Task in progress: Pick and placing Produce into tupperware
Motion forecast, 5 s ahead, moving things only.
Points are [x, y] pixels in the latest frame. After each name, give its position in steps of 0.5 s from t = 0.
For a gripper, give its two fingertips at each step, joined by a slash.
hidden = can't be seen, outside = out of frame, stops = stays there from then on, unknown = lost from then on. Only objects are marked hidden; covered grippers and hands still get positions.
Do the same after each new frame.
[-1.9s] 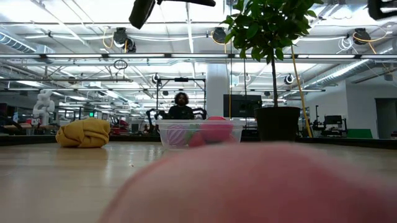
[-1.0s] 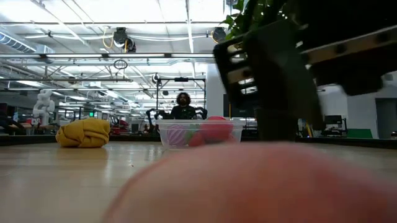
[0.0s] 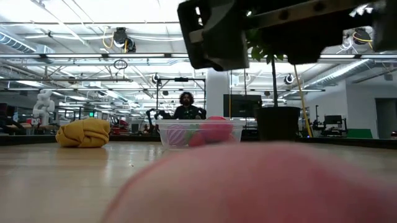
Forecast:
pink toy peach: [254, 198] [254, 198] [254, 198] [254, 198] [254, 198] [254, 198] [253, 198] [251, 198] [246, 198] [242, 198] [228, 198]
robot's right gripper: [366, 51]/[209, 77] [227, 134]/[103, 139] [384, 189]/[171, 183] outside/[168, 158] outside/[132, 213] outside/[112, 192] outside outside outside outside outside

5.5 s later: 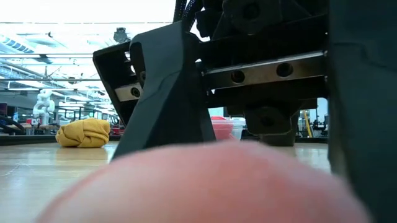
pink toy peach: [214, 198] [136, 196] [73, 192] [76, 179] [94, 147] [109, 135] [121, 144] [123, 134] [153, 121] [184, 112] [190, 116]
robot's right gripper: outside outside outside [115, 200]/[92, 195] [125, 176]/[113, 173] [124, 156]/[115, 155] [135, 164]/[131, 161] [135, 157]/[131, 155] [155, 116]/[153, 113] [193, 121]/[191, 119] [197, 122]/[196, 121]

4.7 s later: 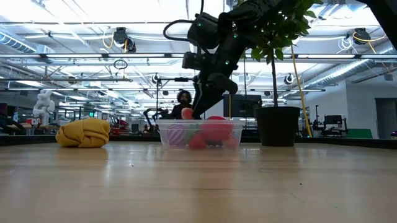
pink toy peach: [187, 114] [192, 117] [202, 130] [203, 132] stops
robot's left gripper: outside outside outside outside outside [104, 0]/outside outside outside outside outside [118, 30]/[118, 30]
robot's right gripper: [195, 122]/[194, 120] [200, 125]/[199, 123] [205, 135]/[203, 132] [206, 134]/[204, 132] [203, 100]/[201, 97] [223, 35]/[219, 35] outside outside outside [312, 2]/[312, 2] [295, 29]/[295, 29]

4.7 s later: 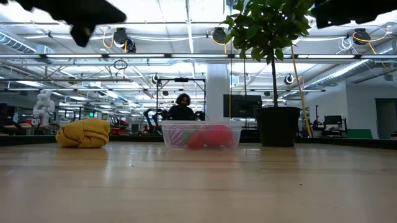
robot's left gripper: [123, 12]/[123, 12] [99, 16]/[99, 16] [98, 48]/[98, 48] [98, 44]/[98, 44] [91, 49]/[91, 49] [92, 44]/[92, 44] [92, 52]/[92, 52] [95, 56]/[95, 55] stops
robot's right gripper: [313, 16]/[313, 16] [298, 18]/[298, 18] [290, 43]/[290, 43] [304, 29]/[304, 29] [320, 26]/[320, 26] [316, 43]/[316, 43] [320, 44]/[320, 44] [316, 50]/[316, 50] stops

